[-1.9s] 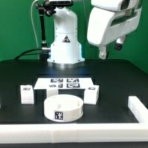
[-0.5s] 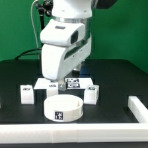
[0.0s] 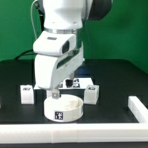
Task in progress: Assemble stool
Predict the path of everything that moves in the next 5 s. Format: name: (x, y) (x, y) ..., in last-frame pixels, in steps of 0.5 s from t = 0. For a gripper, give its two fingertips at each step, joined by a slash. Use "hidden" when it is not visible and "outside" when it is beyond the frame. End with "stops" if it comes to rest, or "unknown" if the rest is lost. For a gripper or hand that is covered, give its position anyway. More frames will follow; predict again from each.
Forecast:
white round stool seat: (64, 108) (64, 108) (64, 108) (63, 108) (62, 109) (59, 110) (58, 110) (77, 112) (100, 115) (114, 116) (116, 116)
gripper: (58, 96)/(68, 86) (58, 99)/(67, 90) (61, 101)/(70, 92) (60, 105)/(69, 95) (61, 106)/(67, 99) (64, 103)/(64, 102) (64, 103)/(64, 102) (81, 104)/(82, 104) (107, 108)/(107, 107) (118, 109)/(118, 109) (120, 109)/(120, 109)

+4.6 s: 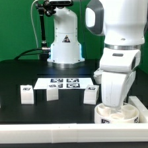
gripper: (120, 109)/(120, 109) (120, 109)/(120, 109) (113, 108)/(119, 98) (101, 94)/(109, 85) (86, 94)/(96, 86) (75, 95)/(95, 89) (73, 95)/(97, 91) (71, 94)/(96, 93) (74, 93)/(98, 94) (74, 94)/(97, 95) (76, 92)/(99, 93)

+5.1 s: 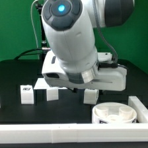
white stool leg: (92, 95) (92, 95) (92, 95) (92, 91) (94, 84) (96, 79) (98, 77) (99, 83) (105, 85) (109, 89) (118, 92)
gripper: (77, 92)/(100, 93) (77, 93)/(100, 95) (82, 97)/(100, 98) (86, 97)/(97, 97) (87, 80)/(100, 79) (89, 84)/(102, 83) (90, 77)/(104, 75) (90, 81)/(105, 79) (95, 78)/(112, 76) (104, 80)/(121, 78) (109, 82)/(126, 80)

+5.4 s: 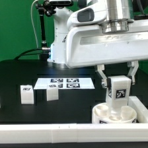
white stool leg: (118, 96) (117, 99) (116, 103) (115, 105) (115, 105) (115, 105) (115, 105) (115, 105) (115, 105) (116, 105) (116, 105)
gripper: (110, 86)/(126, 85) (108, 91)/(124, 89) (108, 95)/(123, 93) (106, 98)/(122, 96) (100, 97)/(129, 93) (100, 90)/(131, 86) (100, 92)/(130, 88) (102, 92)/(131, 87) (100, 95)/(130, 90) (107, 98)/(123, 94) (107, 98)/(123, 95)

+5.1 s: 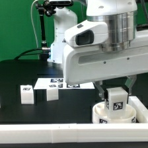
white round stool seat: (114, 115) (119, 115) (119, 116) stops
white stool leg: (116, 105) (118, 106) (123, 106) (129, 106) (131, 106) stops
gripper: (107, 97)/(123, 95) (111, 97)/(128, 97) (122, 95)/(136, 98) (128, 94)/(137, 100) (130, 94)/(135, 100) (131, 91)/(136, 99) (129, 84)/(143, 93) (122, 85)/outside (119, 88)/outside (119, 91)/outside (122, 93)/(144, 84)

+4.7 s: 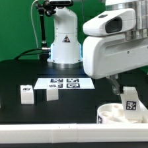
gripper: (121, 92)/(147, 84) (125, 95)/(142, 85) (132, 96)/(134, 86) (131, 99)/(131, 89) (129, 102)/(130, 93) (128, 100)/(129, 95) (126, 100)/(131, 95) (123, 100)/(135, 96) (123, 98)/(139, 97) (124, 97)/(140, 97) (126, 96)/(141, 98)

